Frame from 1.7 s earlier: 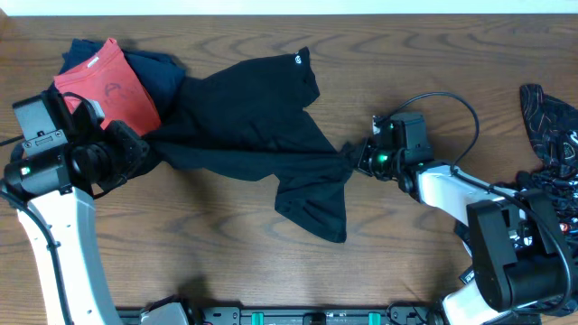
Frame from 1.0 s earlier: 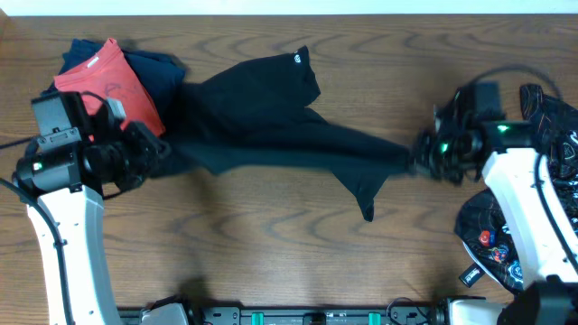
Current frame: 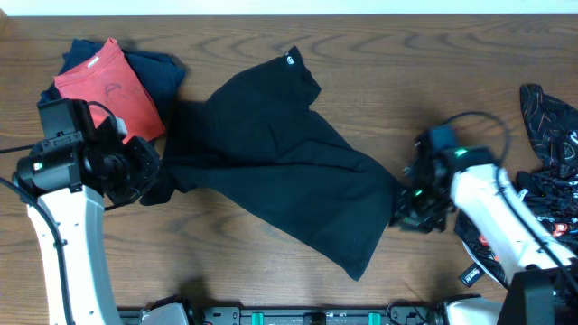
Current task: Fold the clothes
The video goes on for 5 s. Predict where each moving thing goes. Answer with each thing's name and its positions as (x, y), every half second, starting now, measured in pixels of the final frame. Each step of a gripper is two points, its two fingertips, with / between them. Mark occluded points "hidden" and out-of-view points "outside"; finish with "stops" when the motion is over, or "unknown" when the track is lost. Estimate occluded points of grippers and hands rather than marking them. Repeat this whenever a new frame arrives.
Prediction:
black T-shirt: (275, 161) (275, 161) (275, 161) (272, 158) (271, 149) (294, 135) (323, 136) (328, 97) (325, 47) (336, 51) (341, 116)
robot's left gripper: (162, 169)/(163, 168) (161, 170)/(161, 169) (161, 170)/(161, 169) (161, 170)/(161, 169) (163, 165)/(164, 165) (169, 124)/(169, 123) (154, 100)/(155, 100) (189, 51)/(190, 51) outside (195, 19)/(195, 19) (226, 173)/(227, 173)
robot's right gripper: (393, 224)/(402, 228) (342, 264)/(371, 266) (336, 275)/(366, 277) (344, 275)/(344, 275) (363, 205)/(363, 205) (431, 131)/(431, 131) (532, 83)/(532, 83) (508, 53)/(508, 53) outside (538, 46)/(538, 46) (510, 178)/(510, 178)

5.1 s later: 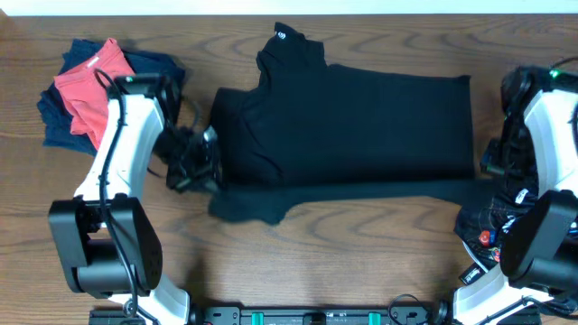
black T-shirt: (341, 132) (340, 135) (341, 130) (341, 130) (341, 130) (340, 131) (333, 143) (325, 164) stops
robot's left gripper: (224, 192)/(225, 192) (215, 189)/(216, 189) (230, 136)/(231, 136) (222, 142)/(245, 135) (202, 154)/(228, 146) (207, 157)/(222, 153) (197, 182)/(198, 182) (187, 207)/(192, 205) (193, 98)/(224, 88) (235, 81)/(261, 74) (263, 77)/(265, 77)
robot's right gripper: (509, 191)/(509, 191) (502, 197)/(502, 197) (487, 162)/(487, 162) (476, 152)/(493, 160) (462, 180)/(476, 187) (465, 188)/(465, 188) (467, 194)/(467, 194) (470, 204)/(473, 205) (466, 158)/(488, 170) (461, 169)/(483, 181) (461, 163)/(480, 173)

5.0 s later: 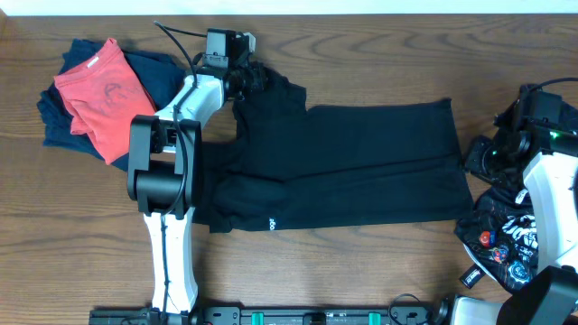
black T-shirt: (325, 164) (325, 164) (325, 164) (325, 164) (325, 164) (323, 176) (322, 190) (322, 192) (322, 193) (322, 193) (337, 189)
robot's left gripper: (264, 78)/(265, 77) (266, 79)/(267, 79) (265, 82)/(265, 82) (264, 85)/(265, 84) (261, 79)/(262, 78) (244, 124)/(244, 124) (238, 169)/(239, 169) (232, 202)/(235, 201) (223, 201)/(232, 199) (223, 189)/(235, 185) (224, 181)/(237, 178)
robot's right gripper: (461, 162)/(480, 172) (450, 131)/(472, 139) (442, 104)/(464, 111) (430, 98)/(445, 101) (443, 105)/(443, 105) (469, 129)/(469, 129) (483, 166)/(483, 166) (477, 174)/(486, 176) (471, 175)/(497, 180) (442, 192)/(471, 198) (466, 182)/(466, 182)

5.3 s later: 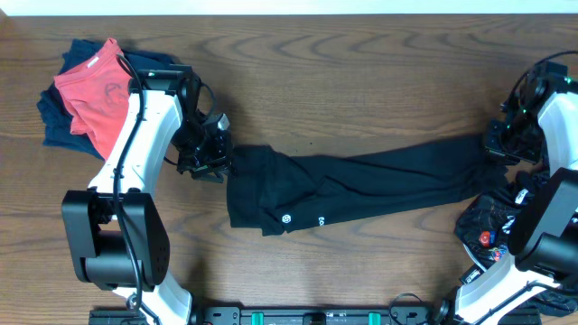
black T-shirt: (354, 184) (334, 186) (330, 187) (326, 187) (319, 187) (297, 185) (276, 183) (258, 182) stops
robot's left gripper: (224, 180)/(237, 177) (224, 179)/(237, 176) (224, 180)/(237, 177) (219, 180)/(245, 174) (238, 198)/(271, 193) (265, 198)/(266, 198) (217, 182)/(218, 182) (198, 159)/(198, 158) (184, 180)/(196, 177) (166, 174)/(205, 165) (177, 184)/(213, 176)
robot's right gripper: (491, 162)/(491, 162) (430, 169)/(430, 169) (376, 182)/(395, 174) (406, 172)/(429, 169) (422, 167)/(450, 168) (422, 168)/(451, 169) (423, 168)/(451, 169) (432, 167)/(460, 170) stops

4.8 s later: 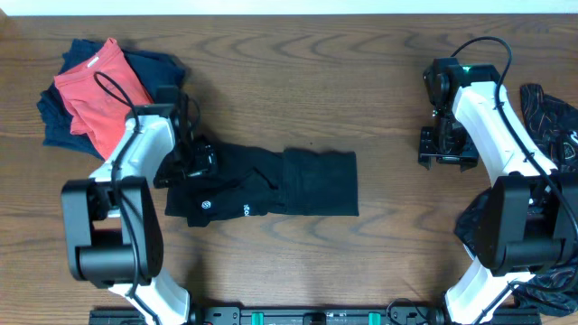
black T-shirt: (258, 182) (255, 184) (251, 191) (248, 192) (245, 193) (238, 193) (235, 192) (254, 188) (271, 184) (287, 181) (318, 173)
robot's left gripper: (173, 183)/(211, 175) (198, 180)/(205, 179) (192, 192)/(194, 191) (164, 204)/(204, 194) (162, 201)/(199, 187) (181, 206)/(183, 205) (174, 182)/(176, 182) (222, 179)/(224, 179) (255, 168)/(257, 167) (285, 168)/(286, 168) (345, 172)/(372, 175)

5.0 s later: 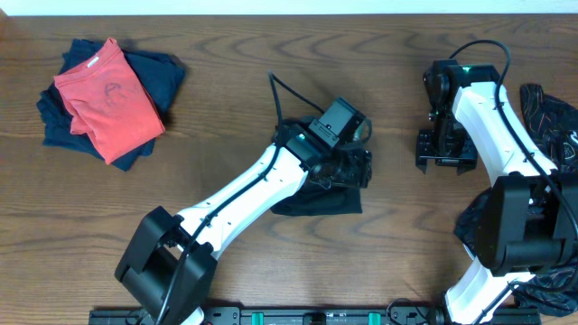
black T-shirt: (318, 173) (312, 172) (325, 174) (337, 177) (348, 178) (348, 177) (367, 177) (386, 182) stops
robot's left gripper: (345, 172)/(372, 175) (236, 127)/(267, 119) (217, 145)/(246, 134) (218, 157)/(247, 145) (234, 148)/(264, 140) (237, 146)/(268, 139) (237, 146)/(268, 139) (236, 149)/(267, 142) (244, 138)/(276, 132) (304, 129)/(333, 132) (333, 173)/(355, 179)
robot's right gripper: (428, 172)/(457, 174) (348, 142)/(373, 140) (320, 165)/(321, 165) (388, 192)/(395, 191) (396, 196)/(410, 195) (350, 154)/(375, 151) (395, 156)/(395, 156) (419, 206)/(419, 206) (417, 229)/(428, 231) (422, 211)/(432, 215) (405, 220)/(413, 223)

